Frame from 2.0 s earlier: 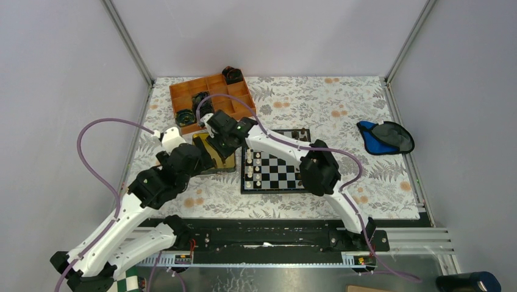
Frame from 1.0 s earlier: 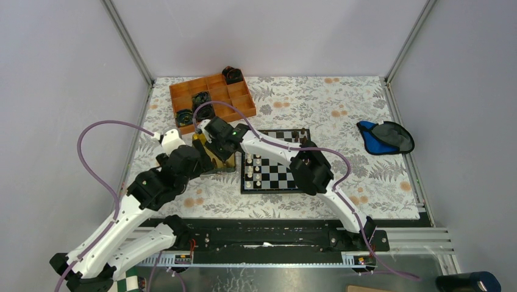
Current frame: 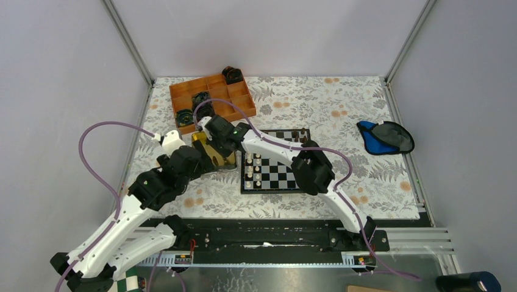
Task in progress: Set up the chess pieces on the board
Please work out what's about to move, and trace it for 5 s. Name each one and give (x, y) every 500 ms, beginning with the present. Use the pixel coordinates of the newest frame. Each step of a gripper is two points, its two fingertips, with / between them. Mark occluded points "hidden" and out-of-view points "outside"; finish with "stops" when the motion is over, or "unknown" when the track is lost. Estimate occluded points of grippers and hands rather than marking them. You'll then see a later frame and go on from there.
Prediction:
robot's left gripper: (186, 167)/(209, 158) (188, 168)/(211, 159) (190, 168)/(213, 159) (192, 168)/(215, 159) (193, 168)/(215, 160) (193, 168)/(216, 160) (194, 167)/(217, 159) (194, 167)/(217, 160) (194, 167)/(218, 159) (195, 164)/(216, 157) (204, 156)/(216, 153)
robot's right gripper: (222, 153)/(223, 152) (227, 133)/(228, 132) (277, 141)/(278, 140) (314, 159)/(315, 158) (309, 164)/(310, 164) (307, 164)/(308, 163) (306, 163)/(308, 163) (306, 163)/(307, 163) (304, 163)/(310, 162) (297, 137)/(303, 136) (294, 132)/(300, 131)

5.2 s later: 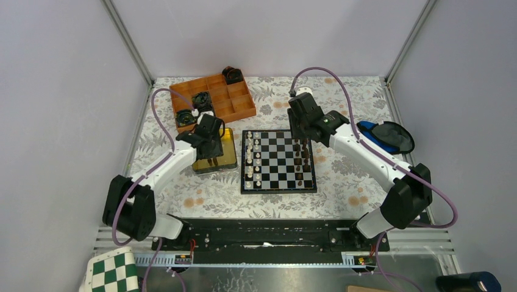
robot's left gripper: (209, 153)/(218, 152) (210, 154)/(216, 153) (211, 156)/(216, 155) (213, 156)/(214, 156) (214, 152)/(214, 152) (217, 148)/(218, 148) (256, 144)/(257, 144) (294, 163)/(295, 163) (303, 168)/(303, 169) (307, 168)/(307, 168) (307, 170)/(308, 170)
robot's right gripper: (294, 132)/(300, 130) (294, 131)/(300, 130) (294, 132)/(301, 131) (294, 133)/(301, 131) (295, 135)/(301, 133) (299, 135)/(306, 133) (330, 129)/(337, 130) (352, 125)/(358, 129) (357, 127)/(363, 131) (368, 124)/(373, 129) (368, 123)/(373, 128)

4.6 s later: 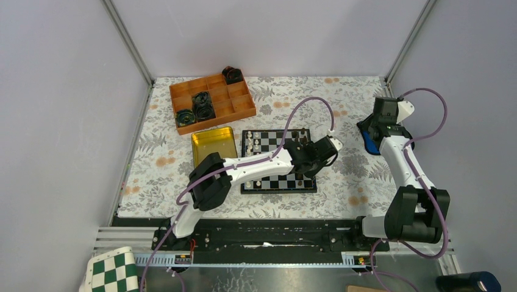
robot's left gripper: (308, 168)/(308, 168) (307, 171)/(307, 171) (307, 169)/(309, 171) (306, 168)/(309, 171) (302, 145)/(315, 154) (235, 131)/(250, 132) (205, 144)/(219, 140) (203, 157)/(214, 153) (205, 157)/(214, 154) (207, 155)/(210, 154) (206, 152)/(208, 152)

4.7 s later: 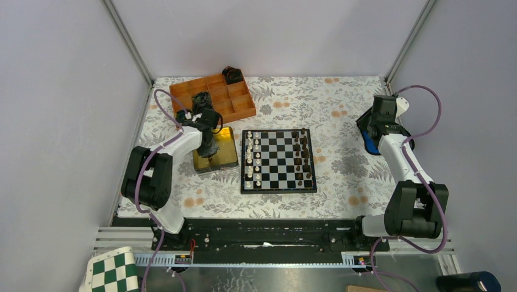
dark chess piece: (211, 160) (221, 150) (241, 144) hidden hidden hidden hidden hidden hidden hidden (309, 184)
robot's left gripper: (207, 155)/(209, 154) (206, 149)/(208, 148) (239, 138)/(241, 138) (293, 163)/(295, 164) (305, 176)/(307, 178) (308, 178)/(309, 180) (308, 178)/(309, 180) (307, 178)/(309, 179) (307, 177)/(310, 180) (305, 175)/(309, 179) (297, 152)/(315, 165)
robot's right gripper: (362, 120)/(367, 125) (362, 120)/(367, 125) (362, 120)/(367, 125) (363, 120)/(369, 125) (365, 117)/(371, 122) (368, 115)/(377, 124) (367, 111)/(379, 125) (367, 111)/(379, 125) stops

